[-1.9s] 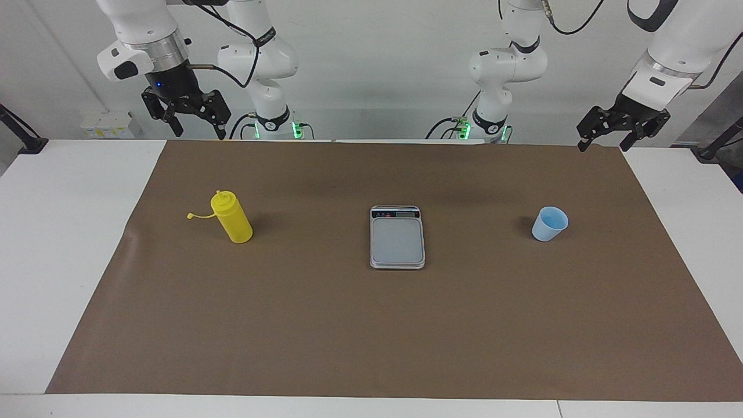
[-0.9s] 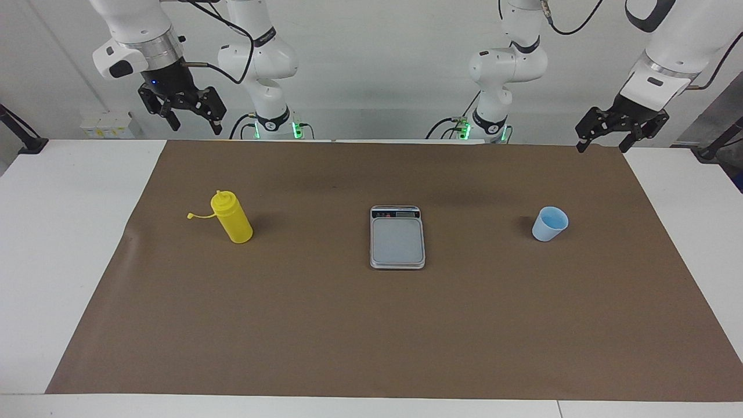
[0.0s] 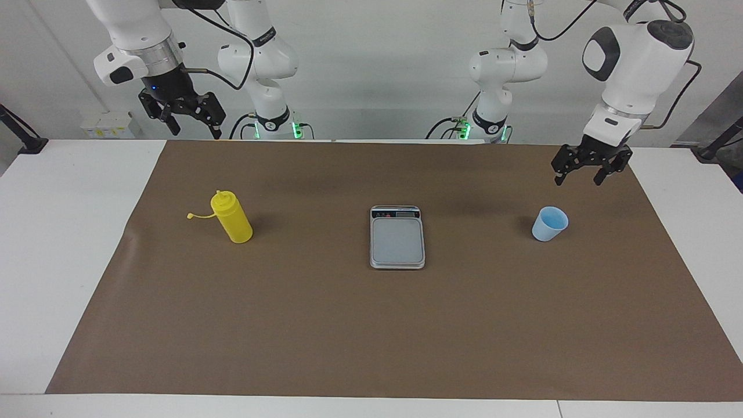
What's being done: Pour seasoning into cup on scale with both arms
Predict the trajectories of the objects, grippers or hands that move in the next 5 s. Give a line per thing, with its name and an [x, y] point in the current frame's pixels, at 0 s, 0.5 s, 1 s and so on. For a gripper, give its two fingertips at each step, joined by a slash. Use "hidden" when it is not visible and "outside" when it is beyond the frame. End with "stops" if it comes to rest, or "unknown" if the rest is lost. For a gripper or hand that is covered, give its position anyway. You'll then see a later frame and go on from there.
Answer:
robot's left gripper: [561, 182]/[597, 181] [541, 201]/[576, 201] [528, 215]/[561, 216] [526, 218]/[558, 219] [523, 218]/[555, 219] [522, 218]/[554, 219] [522, 220]/[551, 220] [526, 222]/[547, 223] [536, 222]/[552, 223] [537, 223]/[545, 224] [541, 224]/[542, 224]

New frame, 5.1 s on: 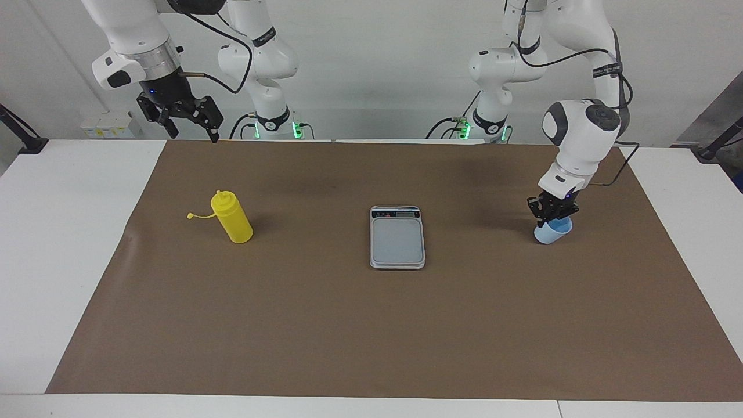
blue plastic cup: [553, 230] [546, 233] [504, 232] [456, 219] [442, 217] [431, 220] [414, 226] [409, 230] stops
robot's left gripper: [542, 225]/[543, 225] [536, 229]/[538, 229] [491, 229]/[492, 229] [446, 217]/[447, 217] [429, 212]/[431, 212] [419, 217]/[421, 217] [399, 228]/[400, 227] [397, 232]/[398, 232] [396, 235]/[397, 234] [390, 232]/[392, 232] [390, 232]/[392, 232]
robot's right gripper: [176, 135]/[214, 140] [177, 135]/[215, 140] [175, 136]/[214, 140] [172, 139]/[211, 143] [171, 140]/[210, 144] [166, 143]/[206, 147] [164, 147]/[204, 151] stops

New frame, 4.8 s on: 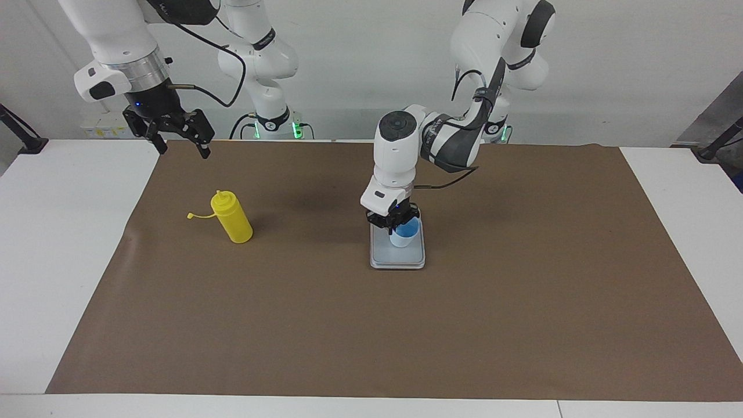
robot's left gripper: [390, 232]/[391, 232] [388, 235]/[398, 233] [390, 233]/[402, 230] [388, 230]/[401, 227] [383, 226]/[397, 223] [389, 219]/[403, 216] [416, 197]/[431, 193] [471, 169]/[488, 166] [549, 152]/[569, 151] [571, 143]/[594, 142] [560, 158]/[584, 157]
robot's right gripper: [165, 151]/[205, 155] [165, 151]/[205, 155] [167, 153]/[206, 157] [165, 151]/[203, 156] [165, 155]/[203, 159] [170, 169]/[209, 169] [174, 182]/[212, 177] [176, 187]/[212, 177] [175, 187]/[210, 172] [176, 191]/[209, 172] [181, 196]/[212, 175]

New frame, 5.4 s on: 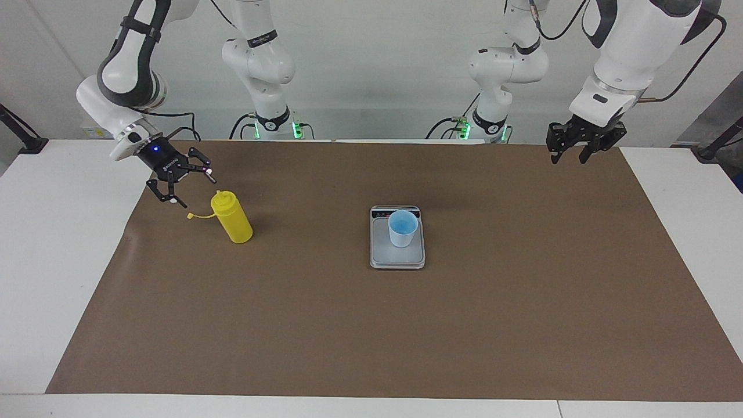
yellow squeeze bottle: [231, 217] [231, 217] [231, 217] [231, 217] [231, 217] [233, 218] [236, 218] [264, 220] [300, 221] [342, 218] [358, 218]
robot's left gripper: [557, 160]/[583, 159] [558, 154]/[585, 152] [557, 151]/[597, 149] [555, 151]/[595, 149] [555, 151]/[595, 149] [561, 151]/[601, 149] [561, 151]/[601, 149] [561, 151]/[600, 148] [561, 166]/[600, 164] [563, 184]/[601, 181] [570, 189]/[607, 185]
robot's right gripper: [189, 207]/[215, 184] [198, 213]/[222, 190] [206, 217]/[229, 193] [218, 227]/[239, 203] [222, 229]/[243, 205] [229, 228]/[246, 207] [235, 227]/[247, 212] [256, 233]/[268, 216] [299, 233]/[310, 218] [346, 227]/[356, 214] [358, 227]/[368, 215]

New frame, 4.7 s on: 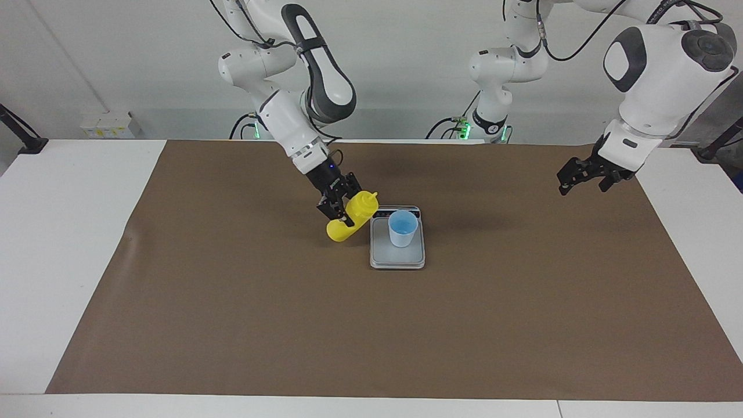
yellow squeeze bottle: [353, 216] [361, 220] [354, 223] [351, 222] [347, 214] [351, 210] [349, 207] [340, 204] [349, 203] [359, 204] [358, 203]
robot's right gripper: [353, 226]/[363, 214] [361, 229]/[370, 217] [356, 233]/[363, 221] [353, 232]/[358, 218] [352, 222]/[358, 208] [352, 222]/[359, 209] [351, 218]/[356, 207] [337, 214]/[343, 204] [351, 212]/[355, 204] [359, 213]/[361, 207] [358, 213]/[359, 208]

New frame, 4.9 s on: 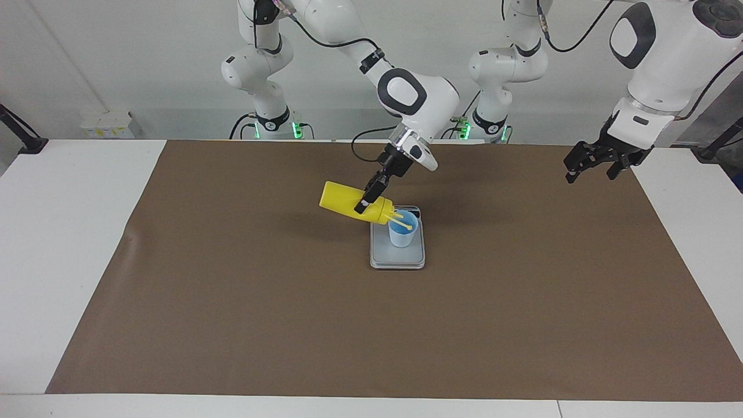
yellow squeeze bottle: [358, 203] [358, 204] [358, 204] [351, 203] [332, 204] [308, 213] [285, 226] [273, 232] [264, 234] [257, 235] [250, 230]
robot's right gripper: [358, 212]/[359, 208] [360, 214]/[360, 210] [359, 213]/[358, 210] [354, 212]/[355, 210] [329, 210]/[337, 207] [305, 222]/[315, 218] [281, 235]/[294, 229] [268, 242]/[282, 236] [258, 243]/[273, 237] [249, 241]/[267, 236] [243, 239]/[261, 231]

